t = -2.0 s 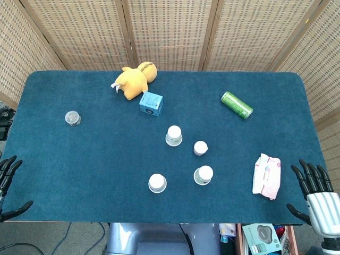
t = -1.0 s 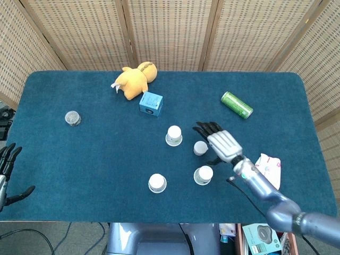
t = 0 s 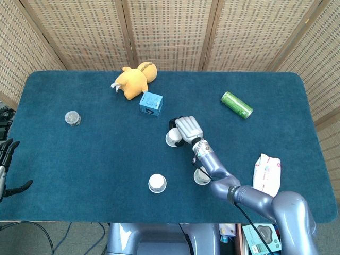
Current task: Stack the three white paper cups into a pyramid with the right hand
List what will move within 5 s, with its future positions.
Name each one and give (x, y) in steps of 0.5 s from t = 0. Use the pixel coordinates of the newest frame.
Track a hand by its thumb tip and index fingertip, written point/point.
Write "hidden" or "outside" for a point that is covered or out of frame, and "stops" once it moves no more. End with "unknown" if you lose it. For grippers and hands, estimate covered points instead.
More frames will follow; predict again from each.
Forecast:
white paper cup: (174, 137) (169, 140) (178, 167) (187, 182) (184, 184) (179, 183) (173, 182) (170, 182) stops
white paper cup: (157, 183) (157, 183) (157, 183) (157, 183) (157, 183) (157, 183) (156, 183) (149, 179) stops
left hand: (33, 181)/(19, 142) (35, 182)/(22, 143) (39, 186)/(28, 145) (40, 186)/(30, 146) (41, 187)/(31, 147) (41, 187)/(32, 148) (41, 188)/(31, 148) (41, 188)/(32, 148) (42, 189)/(33, 149) stops
right hand: (176, 145)/(170, 126) (172, 148)/(167, 131) (185, 176)/(173, 159) (194, 191)/(180, 175) (190, 193)/(176, 178) (185, 191)/(169, 176) (179, 191)/(161, 174) (179, 193)/(154, 171) (189, 188)/(164, 163) (209, 183)/(188, 156) (211, 183)/(193, 160)

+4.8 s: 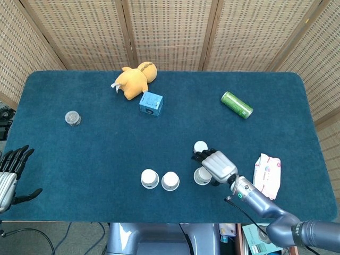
white paper cup: (203, 175) (203, 175) (202, 176) (196, 174) (171, 180) (162, 177) (157, 177) (158, 179) (158, 176) stops
right hand: (212, 184)/(192, 158) (209, 182)/(195, 164) (206, 182)/(196, 166) (201, 181)/(191, 166) (178, 188)/(163, 172) (167, 185)/(152, 170) (163, 185)/(147, 170) (165, 187)/(147, 171) (166, 188)/(139, 166) (174, 184)/(144, 158) (232, 185)/(219, 152)

